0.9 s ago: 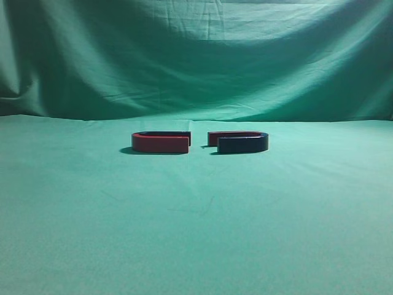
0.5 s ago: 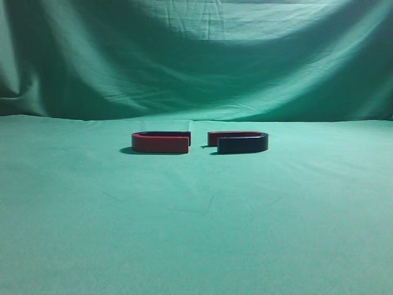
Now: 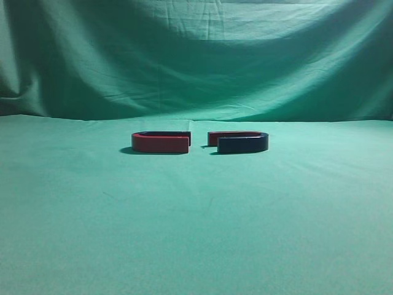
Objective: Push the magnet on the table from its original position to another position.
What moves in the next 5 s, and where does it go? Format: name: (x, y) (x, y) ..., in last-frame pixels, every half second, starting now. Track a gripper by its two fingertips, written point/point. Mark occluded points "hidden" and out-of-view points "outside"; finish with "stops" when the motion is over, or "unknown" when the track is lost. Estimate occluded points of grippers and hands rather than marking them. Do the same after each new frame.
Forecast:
red and dark blue horseshoe magnet: (238, 142) (238, 142) (238, 142) (238, 142) (238, 142) (238, 142) (238, 142) (234, 142) (216, 142) stops
robot's right gripper: outside outside outside outside (380, 49)/(380, 49) (301, 115)/(301, 115) (286, 140)/(286, 140) (265, 141)/(265, 141) (251, 138)/(251, 138) (256, 21)/(256, 21) outside

